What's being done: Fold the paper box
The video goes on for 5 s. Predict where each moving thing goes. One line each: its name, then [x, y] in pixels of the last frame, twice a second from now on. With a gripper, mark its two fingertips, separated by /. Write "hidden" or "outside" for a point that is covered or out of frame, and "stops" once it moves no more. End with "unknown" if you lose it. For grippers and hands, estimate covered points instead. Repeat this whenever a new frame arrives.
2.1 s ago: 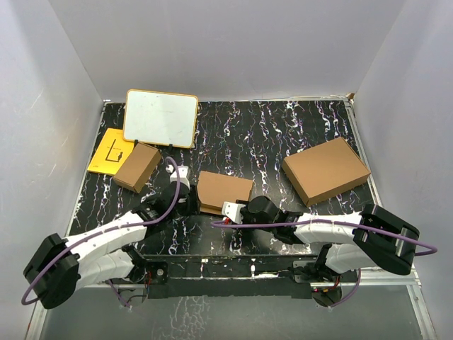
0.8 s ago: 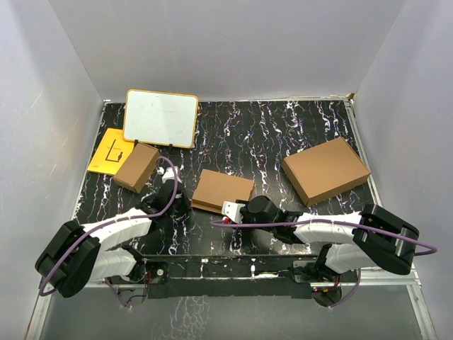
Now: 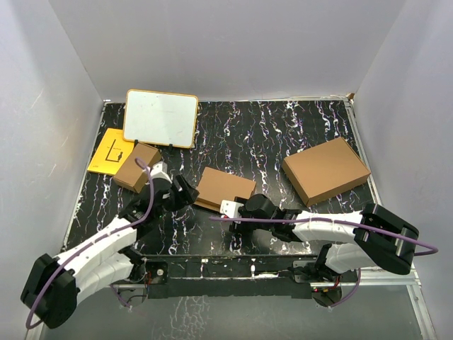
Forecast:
flat brown cardboard box: [225, 191] [225, 192] [224, 192] [225, 192] [227, 191] [227, 192] [228, 194] [229, 196] [227, 200] [226, 203] [226, 204]
robot's left gripper: [181, 198]/[197, 191] [187, 210]/[199, 193] [189, 208]/[198, 190] [190, 208]/[198, 191] [195, 203]/[200, 192] [199, 195]/[201, 191] [192, 200]/[199, 191] [190, 197]/[197, 189] [195, 189]/[197, 187] [192, 189]/[201, 181] [194, 203]/[195, 202]
robot's right gripper: [236, 223]/[239, 207] [233, 226]/[237, 203] [231, 169]/[237, 156] [229, 171]/[237, 165] [231, 175]/[238, 171] [232, 179]/[236, 177] [230, 181]/[235, 179] [230, 181]/[235, 179] [230, 182]/[234, 180] [229, 182]/[233, 180] [240, 189]/[245, 186]

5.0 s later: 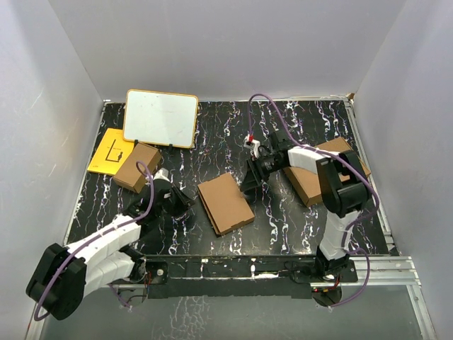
flat brown cardboard box: [226, 204] [226, 204] [231, 203] [231, 202] [232, 201] [234, 197] [234, 197] [232, 196] [232, 200] stops
robot's left gripper: [194, 203]/[195, 202] [200, 227]/[201, 227] [215, 223]/[217, 223] [207, 231]/[208, 231] [221, 236]/[222, 236] [220, 232]/[223, 231] [196, 213]/[198, 213] [209, 175]/[210, 175] [208, 174]/[209, 173] [188, 166]/[199, 164] [181, 185]/[199, 182]
robot's right gripper: [240, 189]/[245, 185] [251, 204]/[251, 202] [251, 209]/[252, 206] [255, 207]/[255, 202] [258, 216]/[258, 215] [259, 216]/[259, 214] [256, 192]/[257, 190] [248, 180]/[248, 179] [246, 184]/[247, 182] [252, 195]/[255, 181] [264, 194]/[268, 180]

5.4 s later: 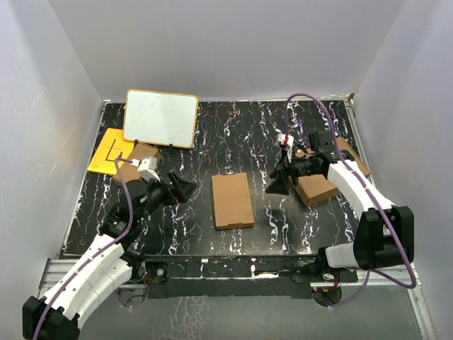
robot's left gripper: [178, 186]/[197, 184] [180, 192]/[195, 187] [188, 198]/[201, 191] [190, 195]/[202, 188] [190, 196]/[202, 188] [191, 197]/[203, 189] [194, 198]/[207, 189] [200, 200]/[212, 191] [208, 200]/[217, 190] [216, 201]/[222, 195] [216, 196]/[219, 193]
robot's right gripper: [265, 190]/[269, 177] [261, 196]/[265, 185] [255, 195]/[259, 187] [251, 195]/[255, 189] [249, 195]/[254, 190] [244, 196]/[249, 191] [242, 197]/[248, 195] [244, 197]/[246, 197] [245, 197]/[248, 197] [247, 197]/[249, 197] [247, 195]/[252, 193]

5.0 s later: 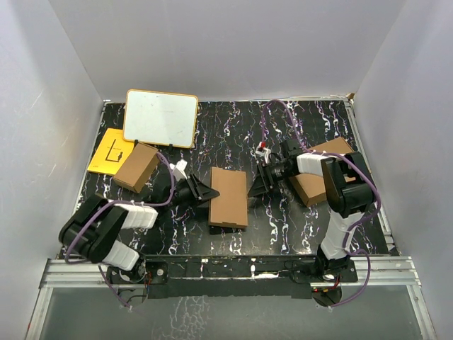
flat brown cardboard box: [228, 198] [218, 189] [209, 182] [199, 176] [185, 169] [162, 180] [172, 187] [175, 188] stops
robot's left gripper: [216, 195]/[219, 193] [206, 186]/[210, 184] [197, 179]/[203, 177] [190, 173]/[197, 172] [177, 163]/[185, 163] [157, 167]/[165, 168] [161, 169]/[183, 178] [181, 174]/[204, 180] [180, 163]/[201, 159] [158, 89]/[182, 86] [144, 70]/[170, 69]
robot's right gripper: [248, 195]/[253, 192] [258, 190]/[260, 185] [260, 192]/[261, 187] [260, 191]/[262, 186] [260, 191]/[262, 186] [260, 191]/[262, 186] [261, 191]/[262, 186] [261, 193]/[263, 187] [270, 173]/[278, 159] [300, 91]/[326, 75] [316, 63]/[348, 45]

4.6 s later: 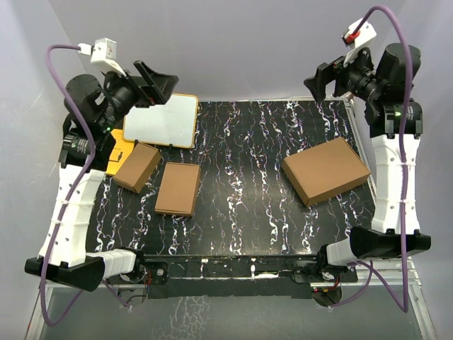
robot's left gripper: [152, 78]/[177, 76] [144, 72]/[170, 71] [147, 78]/[172, 76] [147, 79]/[173, 77] [147, 80]/[173, 79] [146, 81]/[172, 79] [146, 83]/[173, 82] stops
robot's right gripper: [305, 80]/[333, 63] [317, 61]/[350, 45] [321, 58]/[356, 46] [321, 58]/[356, 46] [322, 58]/[356, 47] [322, 59]/[355, 49] [322, 62]/[355, 51] stops

